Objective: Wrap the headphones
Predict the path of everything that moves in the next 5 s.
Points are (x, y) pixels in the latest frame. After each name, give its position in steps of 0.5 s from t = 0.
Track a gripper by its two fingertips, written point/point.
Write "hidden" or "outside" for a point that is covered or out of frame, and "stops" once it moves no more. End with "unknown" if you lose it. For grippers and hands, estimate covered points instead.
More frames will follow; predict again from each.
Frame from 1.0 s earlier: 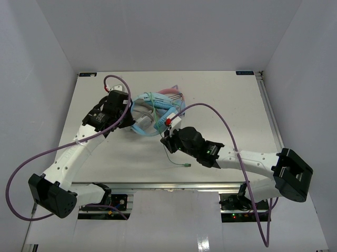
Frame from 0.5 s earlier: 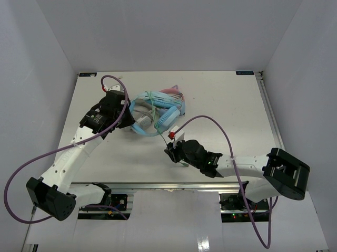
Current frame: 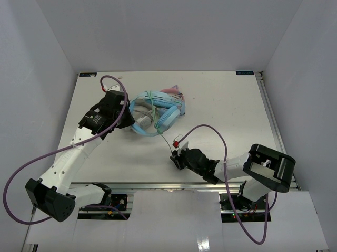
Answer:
light blue headphones with green cable: (157, 113) (160, 112) (174, 130) (172, 131) (171, 139) (172, 144) (172, 145) (174, 147) (175, 149) stops
robot's left gripper: (131, 120)/(134, 119) (136, 120)/(139, 119) (152, 128)/(154, 128) (149, 128)/(151, 129) (150, 131)/(153, 133) (154, 131)/(156, 133) (156, 126)/(158, 129) (161, 125)/(162, 128) (159, 134)/(160, 136) (158, 133)/(160, 136) (158, 129)/(163, 136)
robot's right gripper: (170, 156)/(172, 155) (172, 157)/(173, 157) (173, 130)/(174, 130) (179, 119)/(179, 118) (182, 124)/(183, 124) (187, 131)/(188, 131) (190, 135)/(190, 135) (192, 137)/(193, 137) (192, 139)/(192, 139) stops

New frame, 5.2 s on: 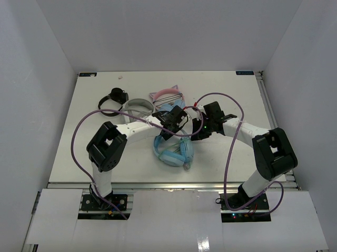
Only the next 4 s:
robot's left gripper: (159, 127)/(165, 134) (159, 123)/(166, 132) (156, 120)/(166, 128) (156, 119)/(166, 128) (158, 108)/(171, 116) (153, 121)/(170, 125) (148, 144)/(162, 150) (145, 139)/(159, 145) (145, 140)/(159, 145)
robot's right gripper: (191, 139)/(192, 139) (191, 140)/(192, 140) (191, 140)/(193, 139) (191, 140)/(193, 139) (196, 136)/(197, 136) (198, 137)/(201, 136) (196, 144)/(210, 138) (202, 137)/(217, 133) (203, 137)/(218, 132)

